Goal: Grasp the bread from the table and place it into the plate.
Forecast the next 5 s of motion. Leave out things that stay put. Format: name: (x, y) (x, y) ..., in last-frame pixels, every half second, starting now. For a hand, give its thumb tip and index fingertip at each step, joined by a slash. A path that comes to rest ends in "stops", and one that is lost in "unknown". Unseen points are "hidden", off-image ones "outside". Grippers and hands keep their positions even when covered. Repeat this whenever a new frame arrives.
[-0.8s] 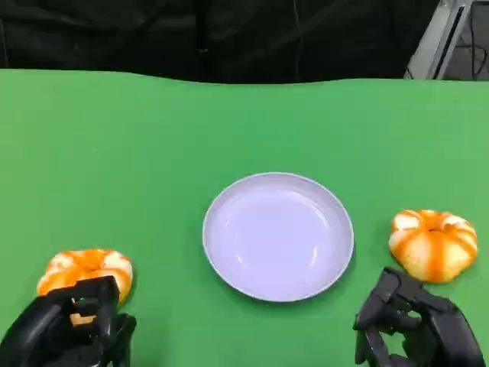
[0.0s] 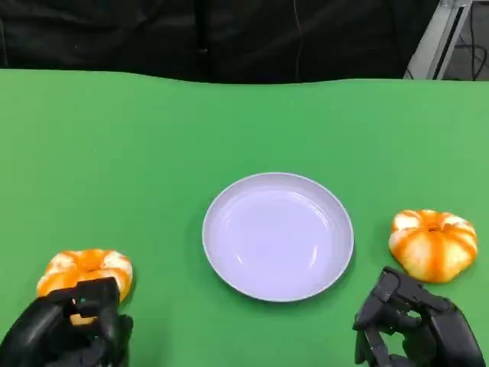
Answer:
orange-striped bread bun: (86, 287) (86, 287) (86, 287) (86, 287) (86, 287) (86, 287) (87, 286) (87, 283) (88, 271) (106, 240) (173, 205)
left black robot hand: (126, 323)/(112, 340) (122, 344)/(132, 276) (86, 348)/(103, 253) (74, 343)/(91, 249) (83, 336)/(98, 251) (92, 329)/(105, 253) (94, 323)/(105, 256) (96, 316)/(105, 257) (101, 302)/(103, 249) (119, 268)/(116, 218) (181, 232)/(180, 181)

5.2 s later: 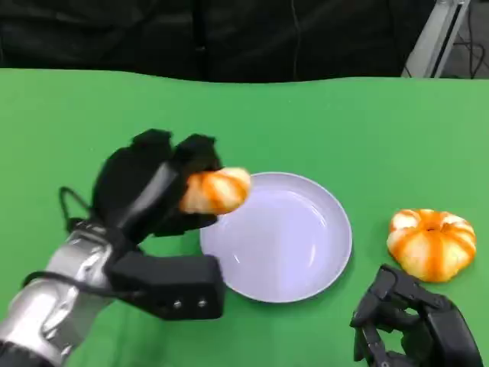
orange-striped bread bun: (209, 192) (268, 201) (284, 232) (275, 254) stops
left black robot hand: (215, 219)/(217, 168) (270, 226)/(278, 177) (280, 256)/(296, 208) (278, 269)/(301, 206) (285, 265)/(303, 187) (271, 226)/(290, 178) (173, 261)/(188, 256) (138, 312)/(122, 317) (118, 332)/(99, 335) (115, 332)/(96, 335) (115, 329)/(97, 333)

